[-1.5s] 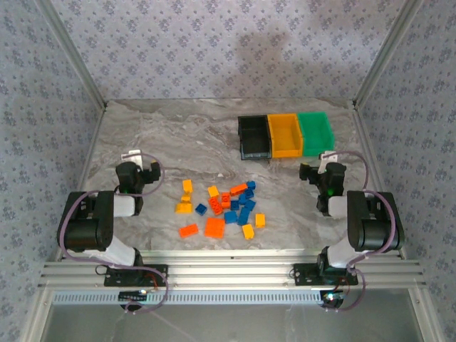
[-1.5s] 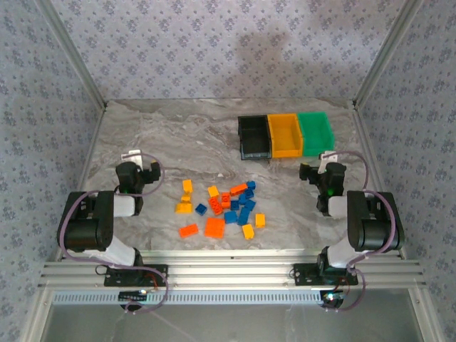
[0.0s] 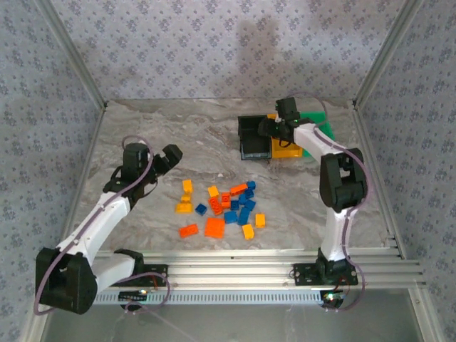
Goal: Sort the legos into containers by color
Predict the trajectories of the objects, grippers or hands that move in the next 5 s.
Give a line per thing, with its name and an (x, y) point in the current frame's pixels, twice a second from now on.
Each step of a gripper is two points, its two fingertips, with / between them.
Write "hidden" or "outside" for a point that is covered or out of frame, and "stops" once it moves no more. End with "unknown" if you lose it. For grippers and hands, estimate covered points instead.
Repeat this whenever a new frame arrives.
joined black, yellow and green bins: (286, 135) (278, 137) (258, 147) (241, 156) stops
yellow brick: (260, 220) (260, 220) (260, 220) (260, 220) (260, 220) (260, 220) (260, 220) (261, 221) hidden (271, 152) hidden
robot's left gripper: (161, 166)/(178, 151) (161, 175)/(178, 161) (156, 182)/(173, 167) (153, 186)/(170, 171) (152, 187)/(169, 172) (155, 192)/(173, 177) (157, 196)/(175, 182) (158, 196)/(175, 181) (158, 198)/(176, 183) (158, 202)/(175, 189) (173, 199)/(192, 195)
robot's right gripper: (264, 129)/(279, 133) (262, 137)/(265, 138) (233, 149)/(238, 149) (221, 159)/(226, 160) (217, 159)/(232, 160) (250, 203)/(265, 203) (251, 217)/(265, 216) (258, 221)/(266, 220) (267, 155)/(274, 156) (264, 144)/(277, 148) (261, 146)/(275, 149)

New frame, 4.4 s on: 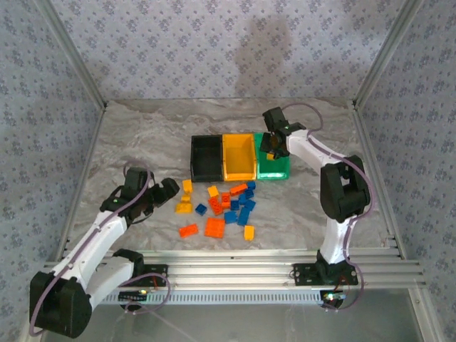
small yellow brick: (186, 199) hidden hidden hidden hidden hidden (269, 165) (269, 165) (269, 165) (269, 165) hidden
long blue brick: (244, 216) (244, 216) (244, 216) (244, 216) (244, 216) (244, 216) (244, 216) (251, 219) (257, 222) (262, 222) (265, 213)
robot's left gripper: (157, 201)/(175, 188) (172, 200)/(191, 194) (177, 198)/(192, 196) (181, 199)/(188, 198) (217, 163)/(225, 163) (263, 143)/(270, 143) (265, 143)/(280, 143) (216, 161)/(240, 162) (170, 186)/(196, 183) stops
robot's right gripper: (266, 147)/(277, 149) (261, 144)/(274, 148) (263, 150)/(277, 153) (266, 149)/(280, 154) (277, 166)/(290, 171) (287, 186)/(300, 191) (285, 185)/(299, 191) (250, 200)/(267, 200) (246, 210)/(263, 209) (259, 214)/(278, 214) (258, 222)/(271, 223)

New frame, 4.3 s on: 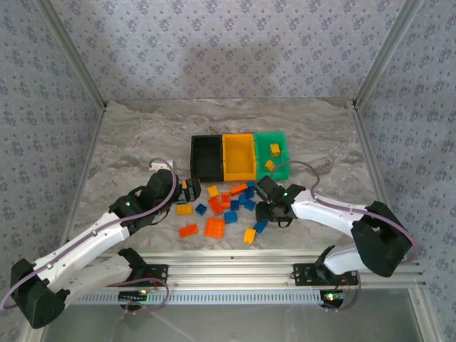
long blue brick: (261, 224) (264, 216) (266, 208) (259, 188) (241, 152) (236, 157) (234, 160) stops
robot's left gripper: (169, 187)/(195, 183) (169, 188)/(194, 184) (169, 190)/(194, 185) (166, 190)/(191, 185) (164, 196)/(189, 189) (168, 201)/(192, 196) (180, 223)/(203, 226) (179, 229)/(198, 233) (183, 229)/(198, 233) (181, 228)/(196, 232) (186, 192)/(202, 194)
robot's right gripper: (262, 215)/(279, 215) (256, 222)/(273, 222) (266, 220)/(274, 220) (249, 167)/(257, 167) (237, 149)/(244, 149) (235, 148)/(251, 149) (243, 161)/(259, 162) (246, 157)/(262, 159) (250, 156)/(266, 158) (252, 158)/(268, 161) (255, 158)/(271, 161)

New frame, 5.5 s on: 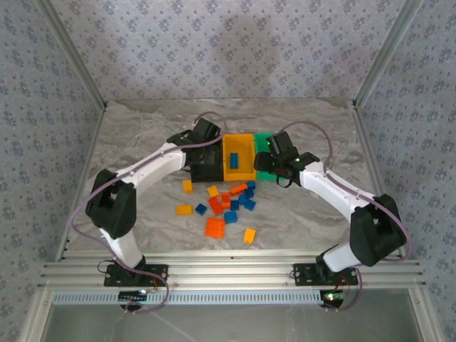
yellow brick: (249, 236) (249, 236) (249, 234) (246, 226) (243, 218) (241, 213) (250, 218) (264, 224) stops
robot's left gripper: (196, 153)/(211, 154) (198, 146)/(222, 148) (181, 174)/(207, 175) (169, 193)/(194, 191) (167, 198)/(193, 195) (164, 201)/(189, 197) (159, 204)/(184, 199) (157, 204)/(182, 198) (155, 207)/(180, 201) stops
robot's right gripper: (260, 162)/(276, 165) (252, 186)/(269, 187) (241, 233)/(257, 227) (247, 240)/(259, 234) (256, 223)/(266, 219) (240, 211)/(257, 207) (237, 207)/(253, 204) (258, 213)/(276, 212) (255, 232)/(273, 231) (255, 222)/(272, 221) (258, 222)/(266, 221)

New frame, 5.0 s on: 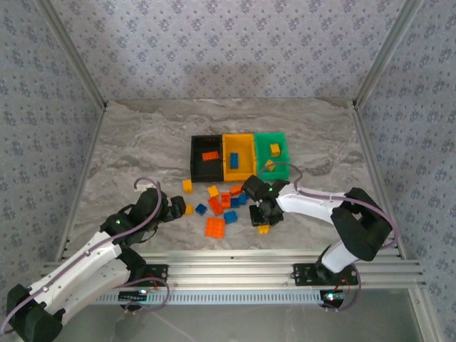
yellow brick: (264, 227) (267, 160) (266, 158) (266, 157) (266, 157) (266, 157) hidden hidden hidden hidden hidden
small blue brick: hidden (274, 210) (274, 210) (274, 210) (274, 210) (274, 210) hidden hidden hidden (244, 153) (244, 153)
robot's left gripper: (155, 209)/(179, 202) (157, 208)/(181, 201) (161, 208)/(185, 201) (163, 205)/(187, 199) (162, 206)/(186, 200) (161, 206)/(185, 200) (158, 209)/(182, 202) (156, 212)/(180, 205) (159, 212)/(184, 206) (172, 206)/(196, 207) (170, 208)/(192, 208)
robot's right gripper: (258, 222)/(266, 221) (261, 159)/(269, 159) (263, 142)/(279, 144) (268, 170)/(285, 173) (266, 212)/(282, 211) (259, 201)/(268, 200) (233, 152)/(242, 151) (232, 147)/(249, 147) (238, 158)/(255, 158) (248, 171)/(265, 172) (250, 172)/(267, 173)

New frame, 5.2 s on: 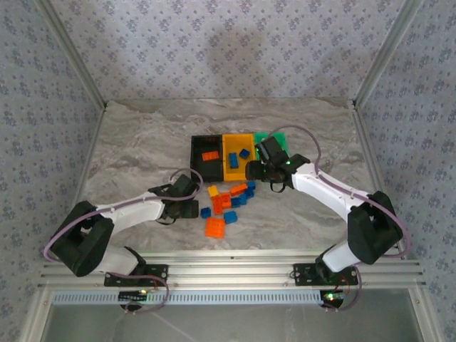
robot's left gripper: (172, 210)/(192, 209) (174, 210)/(193, 210) (177, 210)/(191, 210) (187, 196)/(201, 196) (248, 148)/(261, 149) (262, 138)/(281, 141) (235, 152)/(259, 156) (173, 201)/(197, 199) (169, 207)/(193, 202) stops
robot's right gripper: (251, 172)/(268, 173) (253, 171)/(270, 173) (254, 171)/(271, 172) (261, 169)/(278, 172) (280, 178)/(297, 184) (282, 180)/(299, 186) (268, 181)/(284, 185) (232, 215)/(248, 210) (226, 216)/(242, 210) (231, 219)/(243, 214) (243, 201)/(253, 198)

